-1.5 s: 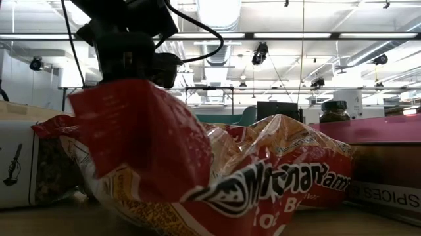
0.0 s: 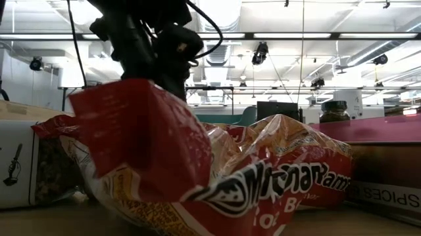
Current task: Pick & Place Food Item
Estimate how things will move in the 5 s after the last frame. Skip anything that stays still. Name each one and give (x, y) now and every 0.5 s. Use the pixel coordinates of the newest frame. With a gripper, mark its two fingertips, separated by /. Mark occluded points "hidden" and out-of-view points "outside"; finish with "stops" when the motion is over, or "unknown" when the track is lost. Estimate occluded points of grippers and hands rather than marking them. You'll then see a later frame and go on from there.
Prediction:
yellow and blue snack bag: hidden hidden hidden hidden hidden (184, 97) (194, 64) (198, 76) (203, 89) (207, 104) (210, 112)
robot's left gripper: (163, 138)/(184, 119) (162, 141)/(185, 126) (166, 151)/(189, 136) (166, 150)/(179, 141) (171, 142)/(171, 142) (197, 76)/(197, 76) (200, 36)/(200, 36) (196, 47)/(196, 47) (201, 67)/(201, 67) (214, 90)/(214, 90) (215, 98)/(215, 98)

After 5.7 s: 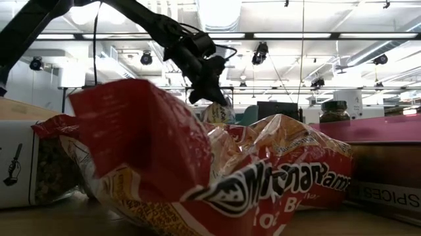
yellow and blue snack bag: (218, 119) (218, 121) (217, 130) stops
robot's left gripper: (225, 104)/(225, 104) (225, 106)/(225, 106) (224, 107)/(232, 99) (212, 87)/(222, 74) (186, 50)/(194, 31) (155, 27)/outside (133, 16)/outside (109, 32)/outside stops
robot's right gripper: outside outside outside outside outside (286, 26)/(287, 42) (279, 68)/(277, 80) (278, 127)/(269, 130) (287, 153)/(272, 155) (298, 169)/(283, 170) (290, 173)/(289, 173)

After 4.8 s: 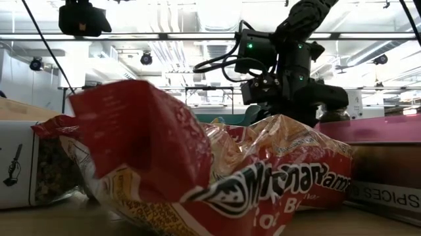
orange and brown food packet: hidden hidden (245, 83) (216, 30) (201, 9) (215, 4) (222, 1) (197, 1) hidden hidden hidden
robot's left gripper: (109, 31)/outside (109, 31)/outside (127, 31)/outside (182, 18)/outside (184, 17)/outside outside outside (177, 2)/outside outside outside outside
robot's right gripper: (294, 173)/(288, 173) (281, 163)/(281, 163) (263, 89)/(262, 89) (225, 23)/(225, 23) (221, 24)/(221, 24) (215, 12)/(214, 12) outside/(217, 2) outside/(217, 9) outside outside outside

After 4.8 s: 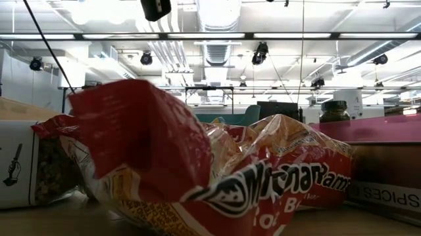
orange and brown food packet: hidden hidden hidden (236, 13) (315, 28) (343, 61) (348, 84) (354, 107) (357, 116) stops
robot's right gripper: outside outside outside (247, 0)/(247, 0) (314, 23)/(314, 23) (342, 57)/(342, 57) (362, 90)/(362, 90) (351, 108)/(351, 108) (350, 117)/(350, 117) (350, 120)/(350, 120) (345, 113)/(350, 112)

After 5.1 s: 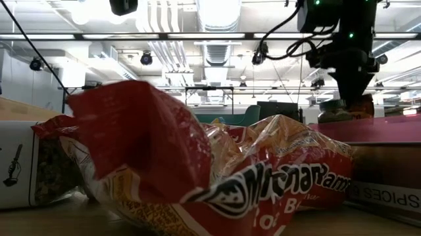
robot's left gripper: outside outside (154, 4)/outside (154, 5)/outside (152, 6)/outside (152, 6)/outside (152, 6)/outside outside outside outside outside
robot's right gripper: (346, 109)/(351, 108) (336, 70)/(335, 73) (349, 61)/(329, 68) (373, 130)/(342, 131) (369, 158)/(339, 155) (367, 170)/(353, 168) (348, 159)/(344, 158) (270, 59)/(269, 60) outside outside outside

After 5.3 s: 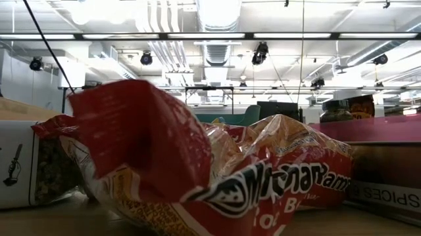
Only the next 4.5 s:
spoon: hidden hidden hidden (83, 9) (46, 54) (34, 90) hidden hidden hidden hidden
robot's left gripper: outside outside outside (68, 27)/(70, 25) (13, 80)/(17, 78) outside outside outside outside outside/(8, 144)

